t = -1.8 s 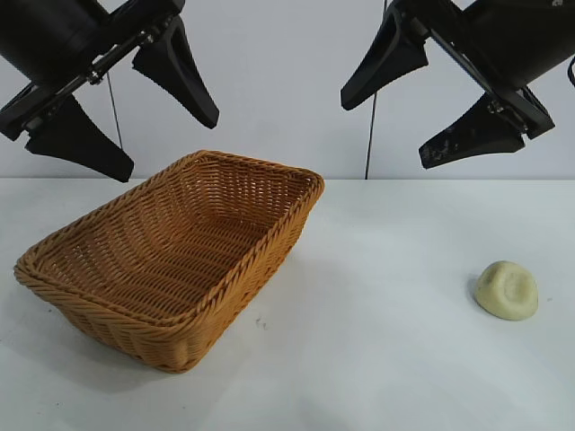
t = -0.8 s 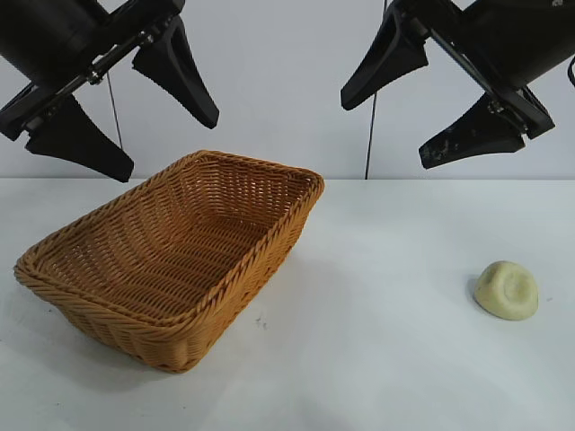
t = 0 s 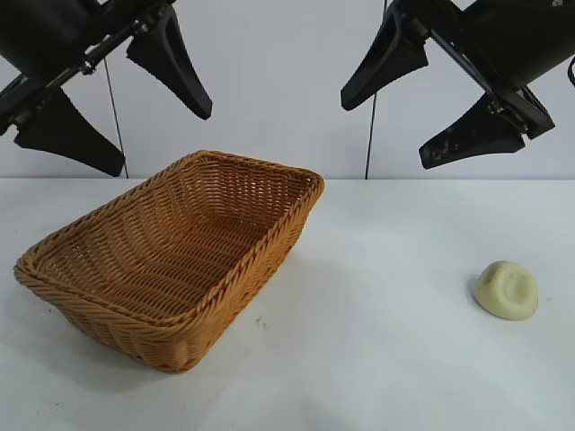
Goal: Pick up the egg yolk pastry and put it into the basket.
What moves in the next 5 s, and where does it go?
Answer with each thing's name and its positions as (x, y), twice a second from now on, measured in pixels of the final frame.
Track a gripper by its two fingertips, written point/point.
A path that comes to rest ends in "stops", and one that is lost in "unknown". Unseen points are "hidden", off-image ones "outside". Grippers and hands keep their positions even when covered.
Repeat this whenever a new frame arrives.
wicker basket: (172, 257) (172, 257) (172, 257) (172, 257) (172, 257) (200, 248) (254, 231) (227, 218) (250, 242) (257, 261) (258, 264)
left gripper: (207, 119)/(118, 175) (171, 161)/(74, 228) (135, 203)/(30, 282) (137, 254)/(41, 335) (142, 296)/(79, 356) (133, 290)/(100, 323) (145, 256)/(129, 275) (100, 221)/(78, 220) (125, 230)/(99, 220) (140, 249)/(113, 239) (134, 215)/(87, 209)

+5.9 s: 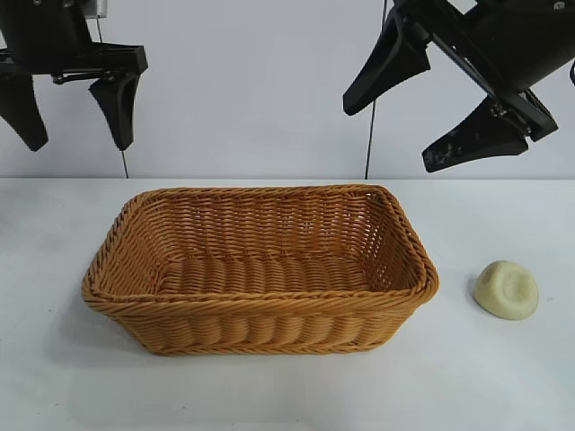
left gripper: (123, 149)/(37, 150) (50, 147)/(11, 147) outside outside outside outside outside outside outside outside outside
right gripper: (347, 113)/(426, 170) (347, 113)/(426, 170) (347, 113)/(426, 170) (347, 113)/(426, 170) (347, 113)/(426, 170) (361, 124)/(443, 172) (394, 148)/(483, 177) (473, 173)/(572, 175) (515, 198)/(573, 203) (468, 256)/(558, 269) (463, 286)/(547, 296)

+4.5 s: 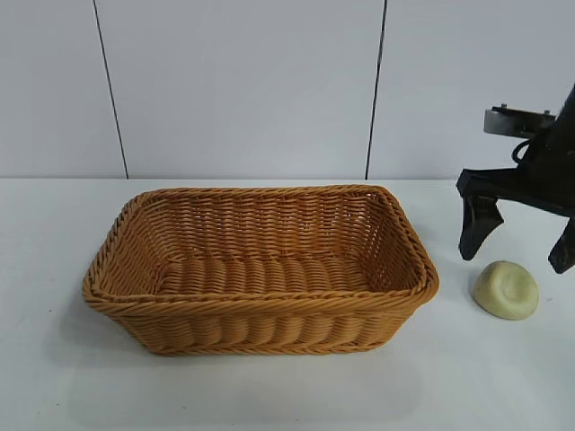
pale yellow egg yolk pastry: (506, 290) (506, 289) (513, 255) (517, 193) (465, 135) (334, 162) (256, 226) (253, 275) (252, 282) stops
right gripper: (466, 259)/(557, 271) (464, 285)/(547, 295) (491, 259)/(537, 257) (507, 201)/(533, 192) (454, 143)/(482, 131) (324, 172)/(350, 155) (247, 237)/(270, 220) (236, 272)/(282, 254) (244, 210)/(329, 191) (350, 150)/(435, 136) (480, 130)/(562, 124)

